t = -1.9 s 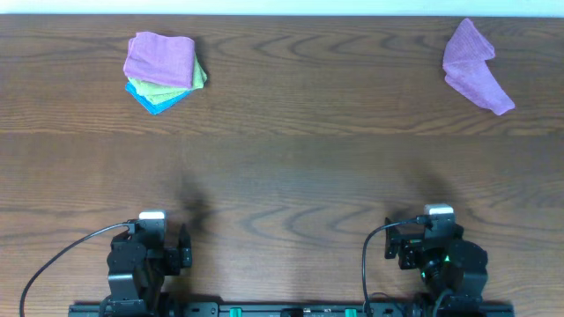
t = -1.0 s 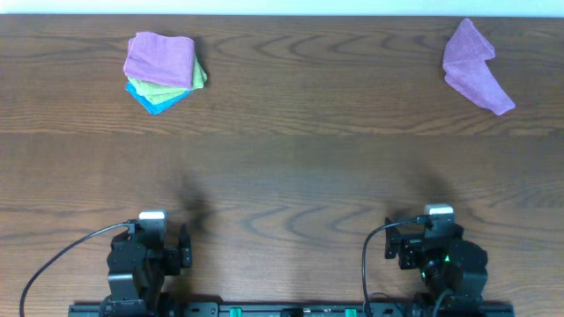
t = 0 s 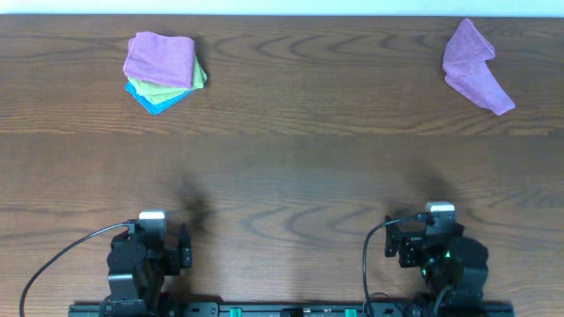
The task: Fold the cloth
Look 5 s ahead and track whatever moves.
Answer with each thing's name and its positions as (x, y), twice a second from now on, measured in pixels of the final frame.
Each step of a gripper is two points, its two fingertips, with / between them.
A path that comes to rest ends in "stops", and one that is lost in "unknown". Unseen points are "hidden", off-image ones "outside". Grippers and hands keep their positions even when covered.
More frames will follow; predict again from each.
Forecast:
robot's right gripper: (388, 218)/(432, 216) (413, 160)/(461, 165) (464, 73)/(514, 86) (482, 48)/(527, 62) (473, 42)/(507, 56) (457, 54)/(483, 69) (454, 58)/(467, 68) (454, 60)/(456, 61) (449, 51)/(465, 62) (454, 46)/(474, 60) (450, 46)/(474, 63)

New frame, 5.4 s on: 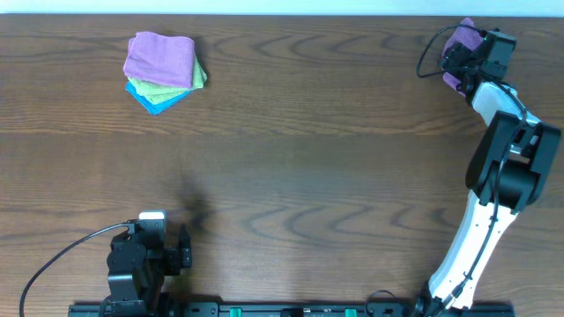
purple cloth: (474, 69) (468, 71) (442, 74) (377, 141) (371, 199) (357, 226) (332, 204) (307, 183) (293, 170) stops
robot's right gripper: (450, 52)/(468, 65) (454, 54)/(454, 54) (440, 55)/(440, 55) (386, 109)/(386, 109) (374, 180)/(374, 180) (362, 196)/(362, 196) (269, 185)/(269, 185) (296, 140)/(318, 133) (329, 143)/(356, 142) (273, 201)/(298, 185) (269, 218)/(293, 202)

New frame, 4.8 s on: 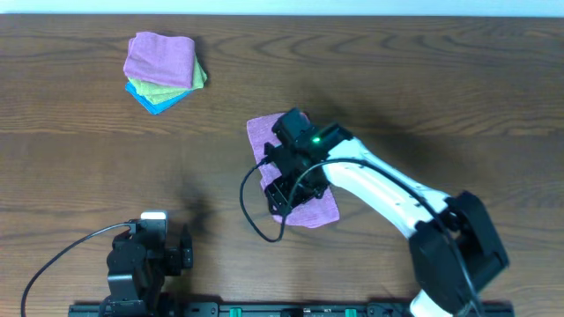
purple cloth: (293, 170) (293, 170) (293, 170) (294, 171) (295, 172) (309, 174) (342, 177) (356, 179) stops
robot's left gripper: (142, 226)/(186, 227) (142, 226)/(186, 227) (142, 226)/(186, 227) (142, 226)/(186, 227) (143, 228)/(186, 225) (154, 231)/(192, 221) (160, 234)/(196, 222) (172, 231)/(204, 218) (158, 201)/(196, 186) (166, 173)/(207, 160) (166, 173)/(207, 161)
robot's right gripper: (271, 213)/(295, 198) (269, 218)/(290, 203) (269, 214)/(289, 200) (280, 207)/(280, 207) (287, 188)/(287, 188) (330, 164)/(330, 164) (405, 170)/(408, 171) (390, 161)/(425, 175) (338, 152)/(366, 148) (322, 155)/(348, 150) (320, 159)/(334, 156)

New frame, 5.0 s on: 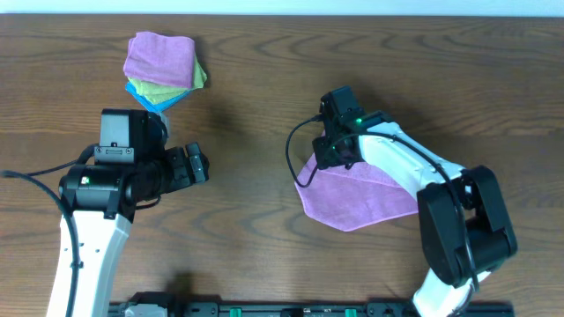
purple cloth: (356, 179) (356, 179) (356, 180) (355, 180) (353, 176) (369, 166) (397, 163) (410, 167) stops
robot's right gripper: (319, 159)/(335, 155) (325, 158)/(331, 157) (311, 169)/(332, 164) (325, 164)/(325, 164) (349, 116)/(349, 116) (428, 104)/(428, 104) (469, 141)/(469, 141) (459, 147)/(489, 155) (380, 127)/(413, 128) (329, 143)/(359, 141) (329, 149)/(351, 147)

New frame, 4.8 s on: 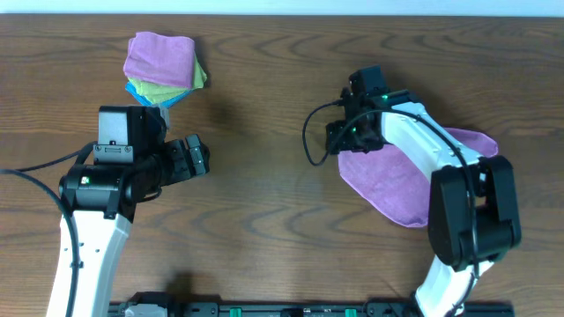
purple cloth: (411, 167) (411, 167) (411, 167) (411, 167) (367, 149) (331, 135) stops
robot's left gripper: (167, 162)/(207, 151) (167, 162)/(207, 151) (167, 162)/(207, 151) (167, 162)/(207, 151) (167, 162)/(207, 151) (167, 162)/(207, 151) (183, 164)/(222, 151) (259, 162)/(295, 146) (294, 188)/(321, 165) (303, 202)/(323, 170) (308, 199)/(325, 167)
robot's right gripper: (328, 147)/(353, 146) (330, 147)/(349, 146) (333, 147)/(349, 146) (336, 148)/(345, 148) (317, 135)/(317, 135) (262, 100)/(283, 100) (333, 97)/(373, 101) (414, 131)/(445, 147) (412, 138)/(441, 155) stops

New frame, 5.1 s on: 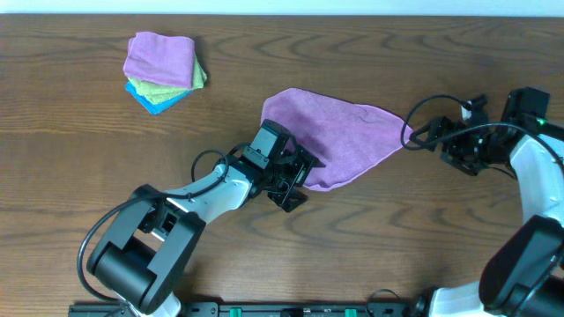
purple cloth: (331, 135) (331, 135) (331, 134) (329, 134) (325, 133) (324, 123) (325, 100) (321, 77) (313, 44) (304, 83) (300, 107)
robot's left gripper: (307, 198)/(325, 166) (317, 192)/(329, 171) (320, 180)/(320, 179) (319, 180)/(320, 180) (308, 176)/(309, 176) (299, 168)/(299, 167) (277, 53)/(277, 53) (266, 43)/(266, 43) outside (243, 102)/(243, 101) (240, 136)/(240, 136)
robot's right gripper: (412, 137)/(439, 155) (412, 137)/(439, 156) (414, 131)/(442, 149) (390, 130)/(414, 144) (391, 134)/(392, 135) (388, 137)/(388, 137) (396, 100)/(396, 100) (396, 59)/(396, 59) (384, 17)/(384, 17) (366, 90)/(366, 90) (359, 124)/(359, 124)

